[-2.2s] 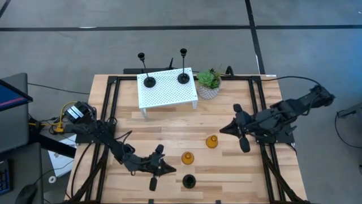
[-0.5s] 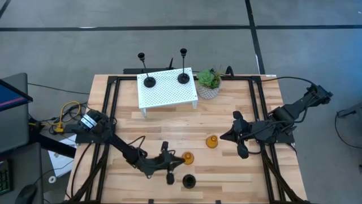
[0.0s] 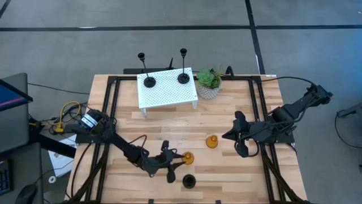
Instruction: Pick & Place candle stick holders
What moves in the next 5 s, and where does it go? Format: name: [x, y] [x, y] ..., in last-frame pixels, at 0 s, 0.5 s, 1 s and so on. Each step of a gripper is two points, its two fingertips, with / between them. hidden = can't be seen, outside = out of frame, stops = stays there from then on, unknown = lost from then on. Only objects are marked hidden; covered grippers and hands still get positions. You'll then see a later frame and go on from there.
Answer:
amber glass candle holder: [188, 158] [188, 157] [189, 155] [190, 154] [190, 153] [190, 153] [189, 150] [185, 145] [181, 140] [173, 118] [165, 92]
robot's left gripper: [184, 158]/[185, 163] [185, 153]/[187, 160] [188, 149]/[190, 159] [190, 146]/[192, 156] [194, 147]/[196, 157] [194, 147]/[195, 156] [194, 149]/[195, 155] [194, 149]/[195, 154] [188, 141]/[189, 146] [170, 106]/[174, 111] [162, 81]/[167, 84]

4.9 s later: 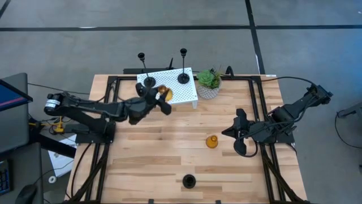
amber glass candle holder: [165, 93] [164, 87] [162, 87] [160, 88] [159, 87] [159, 87] [160, 88] [160, 88] [162, 88] stops
robot's left gripper: [163, 84]/[167, 87] [162, 79]/[167, 81] [159, 78]/[164, 80] [157, 81]/[162, 83] [158, 79]/[162, 81] [160, 81]/[165, 82] [160, 82]/[166, 83] [159, 81]/[167, 84] [160, 81]/[170, 85] [158, 80]/[167, 84] [171, 93]/[176, 96]

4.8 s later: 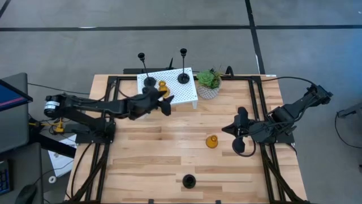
robot's left gripper: [167, 90]/[173, 95] [174, 93]/[175, 94] [172, 89]/[172, 89] [170, 84]/[170, 84] [177, 93]/[177, 93] [176, 116]/[176, 117] [173, 126]/[173, 127] [172, 132]/[172, 132] stops
robot's right gripper: [222, 130]/[222, 130] [222, 129]/[222, 129] [222, 129]/[222, 129] [222, 129]/[222, 129] [222, 129]/[222, 129] [226, 135]/[226, 135] [229, 141]/[229, 141] [224, 146]/[224, 146] [217, 146]/[217, 145] [214, 149]/[214, 141] [211, 144]/[212, 138]

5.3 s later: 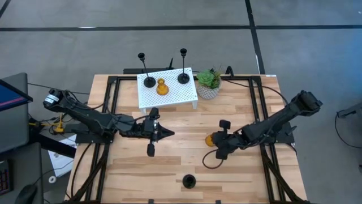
amber glass candle holder: [212, 140] [213, 138] [204, 121] [195, 104] [187, 98] [180, 90] stops
robot's left gripper: [172, 132]/[172, 132] [172, 132]/[172, 132] [170, 133]/[170, 133] [164, 138]/[164, 138] [165, 130]/[165, 130] [163, 128]/[163, 128] stops
robot's right gripper: [212, 140]/[212, 139] [214, 136]/[214, 136] [208, 129]/[208, 129] [198, 101]/[198, 101] [189, 96]/[189, 96] [181, 86]/[181, 86] [180, 83]/[180, 83] [178, 85]/[178, 85] [178, 85]/[178, 84] [178, 85]/[178, 83] [174, 79]/[175, 77]

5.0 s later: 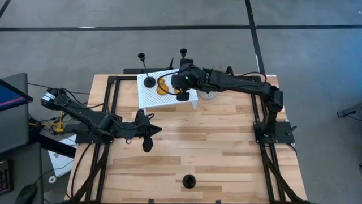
robot's left gripper: [161, 129]/[161, 129] [161, 127]/[161, 128] [161, 124]/[161, 124] [160, 119]/[160, 119] [160, 95]/[160, 95] [162, 80]/[162, 80] [166, 78]/[166, 78] [163, 81]/[163, 81] [163, 81]/[163, 81] [163, 83]/[163, 83] [160, 85]/[160, 85]
robot's right gripper: [174, 79]/[175, 77] [176, 89]/[176, 89] [180, 86]/[180, 86] [192, 89]/[192, 89] [206, 89]/[206, 89] [211, 92]/[211, 92] stops

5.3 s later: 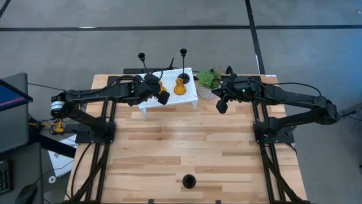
robot's left gripper: [160, 85]/[160, 85] [160, 85]/[160, 85] [160, 87]/[160, 87] [159, 86]/[159, 86] [159, 84]/[159, 84] [172, 88]/[172, 88] [178, 130]/[178, 130] [182, 157]/[182, 157] [185, 171]/[185, 171] [184, 174]/[184, 174] [188, 175]/[188, 175]
robot's right gripper: [212, 91]/[212, 91] [212, 91]/[212, 91] [212, 91]/[212, 91] [212, 91]/[212, 91] [211, 91]/[211, 91] [211, 92]/[211, 92] [210, 91]/[210, 91] [209, 96]/[209, 96] [211, 119]/[211, 119] [212, 122]/[212, 122] [212, 122]/[212, 122]

